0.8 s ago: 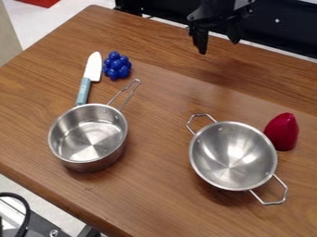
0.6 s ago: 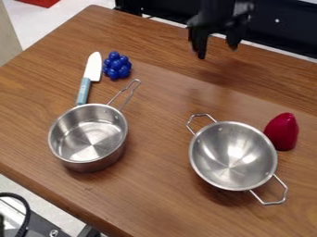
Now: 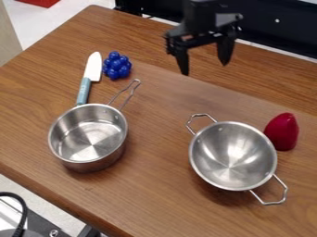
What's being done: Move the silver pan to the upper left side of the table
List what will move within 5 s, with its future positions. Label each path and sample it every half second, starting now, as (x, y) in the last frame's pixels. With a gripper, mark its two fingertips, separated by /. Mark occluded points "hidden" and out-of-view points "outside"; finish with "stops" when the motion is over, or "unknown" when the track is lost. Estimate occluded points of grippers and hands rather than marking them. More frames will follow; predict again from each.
silver two-handled pan: (233, 157) (233, 157) (233, 157) (233, 157) (228, 147) (213, 119) (199, 92) (195, 73) (196, 59) (196, 48) (188, 53)
black robot gripper: (185, 75)/(224, 65) (151, 103)/(195, 96) (163, 132)/(202, 128) (174, 162)/(208, 161) (178, 168)/(207, 168) (171, 139)/(192, 137) (164, 111)/(177, 106) (164, 91)/(174, 85) (169, 77)/(178, 70) (173, 66)/(181, 58) (163, 71)/(173, 64)

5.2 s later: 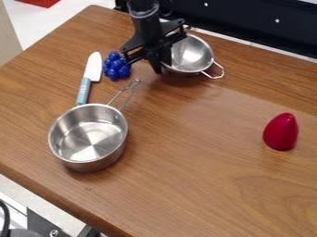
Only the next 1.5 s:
silver two-handled pan: (185, 55) (178, 56) stops
black robot gripper: (159, 73)/(169, 66) (145, 77)/(167, 67) (144, 75)/(173, 61) (143, 73)/(177, 57)

